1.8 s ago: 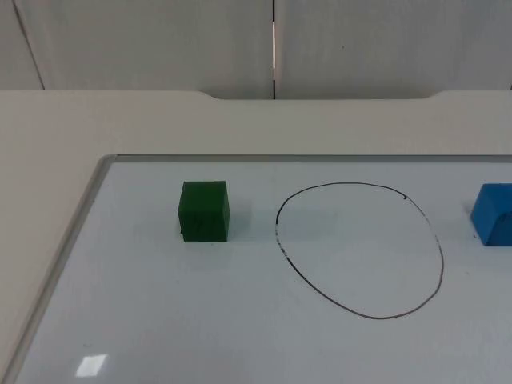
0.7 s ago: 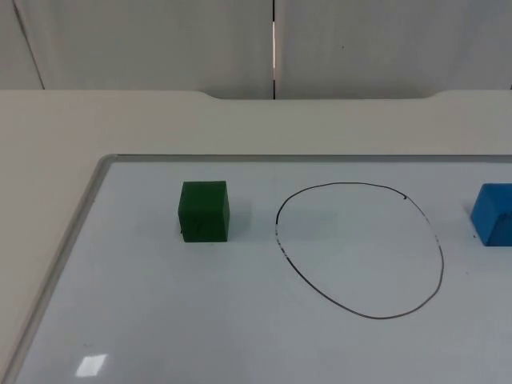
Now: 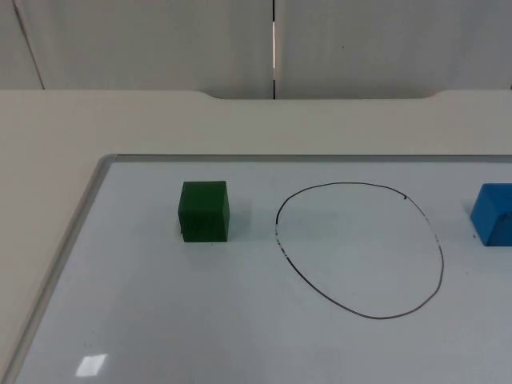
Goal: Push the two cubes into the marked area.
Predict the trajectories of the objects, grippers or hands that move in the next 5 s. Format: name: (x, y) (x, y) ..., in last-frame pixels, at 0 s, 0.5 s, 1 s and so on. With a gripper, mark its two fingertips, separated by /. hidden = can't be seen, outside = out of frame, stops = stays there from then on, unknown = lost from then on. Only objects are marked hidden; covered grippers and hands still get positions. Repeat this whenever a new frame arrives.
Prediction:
robot's left gripper: outside outside outside outside outside (33, 91)/(33, 91) (130, 97)/(130, 97) (134, 136)/(135, 136) (134, 153)/(134, 153) (141, 181)/(141, 181) (146, 206)/(146, 206)

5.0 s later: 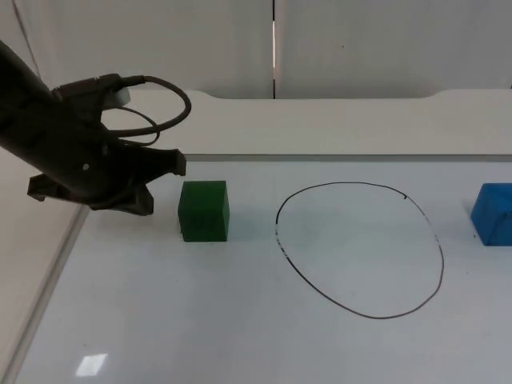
green cube: (204, 211) (204, 211) (208, 212) (214, 212) (224, 214) (244, 215) (268, 216) (280, 216) (287, 216) (298, 217) (321, 220)
robot's left gripper: (146, 206)/(146, 206) (169, 209)/(170, 209) (172, 209)/(172, 209) (191, 214)/(191, 214) (196, 218)/(196, 218) (222, 212)/(222, 212) (236, 215)/(236, 215) (252, 211)/(252, 211) (260, 209)/(260, 209) (269, 207)/(269, 207) (299, 211)/(299, 211)

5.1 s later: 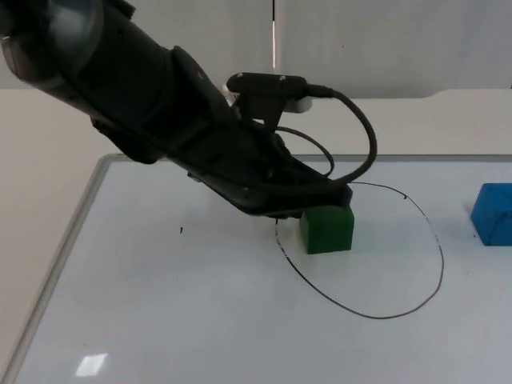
robot's left gripper: (300, 210)/(301, 210) (257, 131)/(257, 131) outside outside outside outside outside stops

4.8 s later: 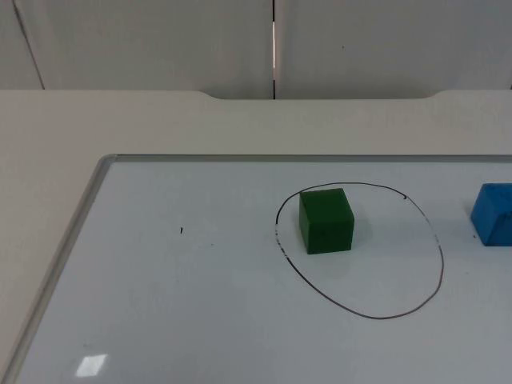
blue cube: (501, 214) (501, 214) (501, 214) (501, 214) (501, 214) (501, 214) (495, 214) (489, 214) (482, 214) (476, 214) (469, 215)
robot's right gripper: outside outside outside outside outside outside outside outside outside (510, 206)/(510, 206) outside

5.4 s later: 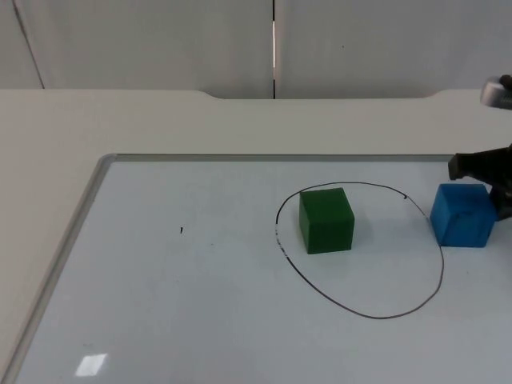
blue cube: (463, 215) (440, 216) (418, 216) (402, 217) (396, 219) (391, 220) stops
robot's right gripper: (510, 213)/(510, 213) (483, 199)/(483, 199) (473, 198)/(473, 198) (442, 192)/(442, 192) (441, 203)/(442, 203) outside outside stops

